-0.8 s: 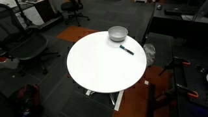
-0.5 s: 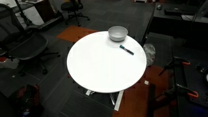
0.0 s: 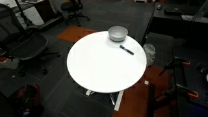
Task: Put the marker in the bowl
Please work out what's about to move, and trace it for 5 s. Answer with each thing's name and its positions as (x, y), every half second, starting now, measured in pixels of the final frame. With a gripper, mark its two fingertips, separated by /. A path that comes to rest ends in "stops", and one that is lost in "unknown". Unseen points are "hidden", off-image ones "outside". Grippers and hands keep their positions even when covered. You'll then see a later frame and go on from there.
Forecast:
gripper: outside outside (155, 6)/(148, 10) (148, 19)/(140, 23) (143, 27)/(135, 32) (138, 33)/(130, 38) (135, 42)/(129, 49) (133, 42)/(126, 48) (130, 42)/(123, 47) (130, 44)/(123, 49) (129, 46)/(124, 50)

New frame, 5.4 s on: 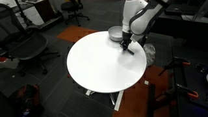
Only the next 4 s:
teal and black marker: (127, 50) (126, 49) (127, 40) (126, 27) (123, 20) (120, 21) (119, 26) (117, 31) (116, 35)
gripper: (127, 48)/(125, 49) (126, 47)/(124, 48) (126, 39)/(125, 40) (126, 24)/(124, 25) (122, 17)/(120, 18) (120, 20)/(118, 21) (118, 24)/(117, 25) (119, 24)/(114, 27) (120, 22)/(112, 27)

